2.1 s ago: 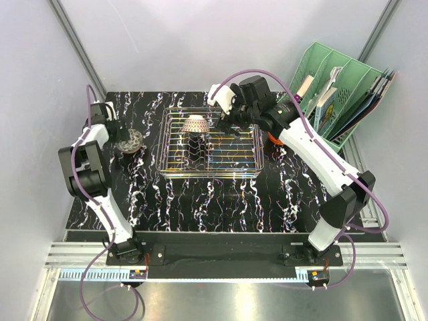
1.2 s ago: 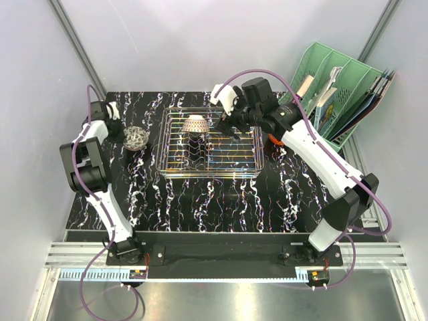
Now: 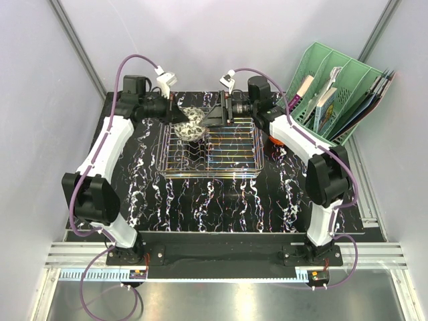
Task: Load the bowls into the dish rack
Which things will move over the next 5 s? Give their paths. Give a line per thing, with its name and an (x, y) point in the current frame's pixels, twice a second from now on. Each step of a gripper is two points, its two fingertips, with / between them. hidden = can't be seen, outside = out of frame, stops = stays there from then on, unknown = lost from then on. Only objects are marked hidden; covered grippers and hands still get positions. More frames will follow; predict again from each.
pink bowl with leaf-patterned interior: (190, 124) (196, 124) (197, 122) (198, 122) (199, 123) (206, 126) (222, 122) (213, 142) (203, 147) hidden hidden
robot's left gripper: (188, 119)/(188, 119) (194, 117)/(195, 117) (196, 115)/(196, 115) (197, 113)/(197, 113) (194, 111)/(202, 117) (148, 117)/(164, 120) (122, 142)/(138, 140) (122, 148)/(138, 146) (120, 151)/(136, 149) (119, 154)/(135, 152) (119, 156)/(134, 153)
robot's right gripper: (200, 124)/(204, 126) (203, 120)/(205, 124) (206, 117)/(206, 122) (207, 117)/(207, 122) (207, 118)/(207, 123) (208, 125)/(214, 127) (220, 128)/(230, 115) (211, 151)/(214, 133) (207, 153)/(208, 137) (196, 154)/(196, 137) (195, 156)/(195, 140)

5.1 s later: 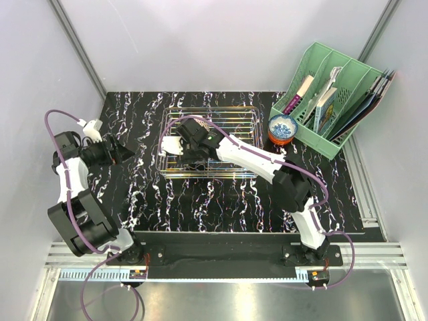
robot's left gripper: (119, 156)/(134, 153) (118, 156)/(133, 154) (115, 151)/(131, 150) (157, 123)/(174, 130) (189, 123)/(205, 132) (188, 124)/(204, 133) (189, 125)/(205, 134) (190, 125)/(206, 135) (192, 126)/(208, 136) (206, 127)/(221, 138) (208, 128)/(223, 140)
robot's right gripper: (195, 156)/(195, 140) (194, 158)/(193, 136) (197, 141)/(203, 118) (269, 104)/(284, 97) (275, 124)/(289, 119) (274, 134)/(284, 130) (290, 130)/(297, 129) (291, 135)/(297, 135) (295, 129)/(295, 129) (296, 126)/(296, 126) (298, 116)/(298, 116)

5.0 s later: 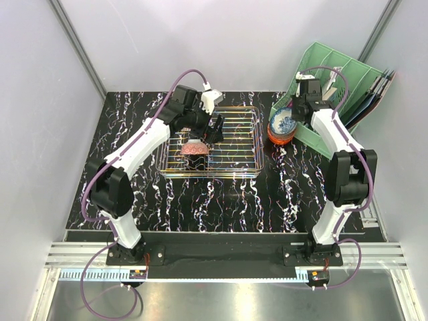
blue and white floral bowl: (283, 122) (285, 112) (280, 109) (257, 114) (241, 120) (236, 124) (233, 124) (221, 124) stops
robot's left gripper: (208, 128)/(223, 139) (212, 127)/(227, 138) (213, 128)/(228, 138) (214, 121)/(230, 129) (216, 120)/(232, 125) (225, 120)/(229, 121) (229, 121)/(229, 121) (215, 124)/(215, 124) (210, 119)/(210, 119) (215, 120)/(215, 120) (212, 118)/(217, 120)
robot's right gripper: (297, 116)/(297, 116) (300, 107)/(300, 107) (293, 103)/(293, 103) (269, 100)/(269, 100) (255, 111)/(255, 111) (249, 113)/(249, 113) (249, 113)/(249, 113) (229, 120)/(247, 113) (228, 117)/(237, 119) (225, 120)/(229, 125) (225, 121)/(228, 125)

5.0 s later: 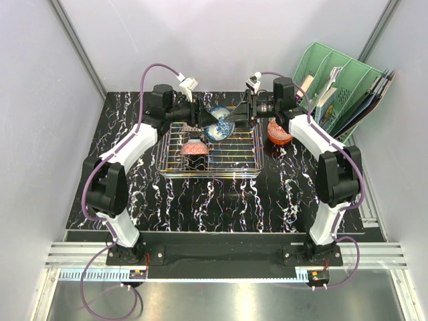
blue and white floral bowl: (219, 124) (228, 122) (235, 132) (239, 131) (237, 130) hidden hidden (234, 136) (235, 135) (236, 134) (237, 132)
robot's left gripper: (211, 117)/(218, 120) (160, 105)/(174, 104) (127, 121)/(145, 120) (116, 129)/(134, 127) (114, 134)/(131, 131) (112, 135)/(129, 132) stops
robot's right gripper: (225, 121)/(227, 125) (227, 120)/(236, 121) (227, 137)/(240, 128) (236, 134)/(247, 122) (238, 131)/(247, 118) (236, 130)/(244, 118) (235, 131)/(242, 119) (237, 133)/(244, 120) (236, 139)/(246, 122) (233, 142)/(244, 125) (234, 130)/(245, 113)

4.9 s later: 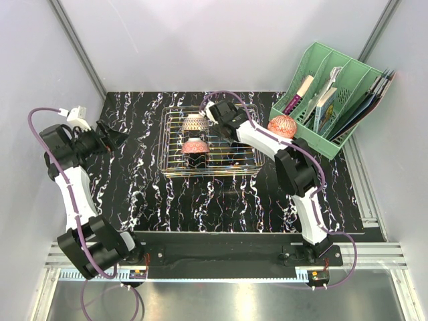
robot's left gripper: (112, 138)/(127, 135) (112, 139)/(127, 136) (112, 139)/(127, 136) (112, 139)/(127, 136) (113, 138)/(128, 136) (141, 114)/(159, 122) (176, 116)/(193, 125) (179, 117)/(197, 127) (183, 120)/(200, 130) (186, 122)/(203, 133) (188, 123)/(204, 133)
robot's right gripper: (234, 134)/(245, 117) (238, 122)/(249, 105) (242, 122)/(252, 105) (245, 117)/(256, 102) (250, 108)/(267, 93) (279, 124)/(301, 120) (285, 132)/(305, 132) (287, 134)/(296, 135) (292, 129)/(296, 130) (294, 128)/(294, 128) (291, 131)/(295, 131)

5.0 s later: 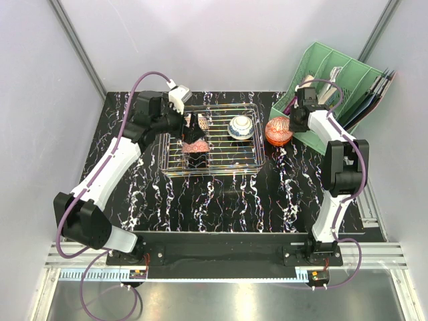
red and white geometric patterned bowl: (279, 129) (278, 128) (280, 110) (255, 119) (241, 128) (237, 131) (233, 134) (228, 139) (220, 139) (211, 131) (213, 136)
robot's left gripper: (188, 123)/(204, 133) (189, 124)/(205, 134) (196, 123)/(213, 131) (212, 119)/(229, 126) (216, 121)/(233, 128) (222, 128)/(227, 131) (221, 130)/(224, 132) (222, 133)/(223, 134) (208, 132)/(210, 133) (208, 126)/(209, 126) (212, 128)/(213, 129)
robot's right gripper: (292, 130)/(295, 131) (292, 130)/(292, 130) (298, 106)/(298, 106) (261, 119)/(261, 119) (249, 125)/(249, 125) (246, 125)/(246, 125) (244, 128)/(244, 128) (242, 129)/(245, 128) (239, 124)/(252, 117) (229, 130)/(239, 128) (227, 133)/(229, 135)

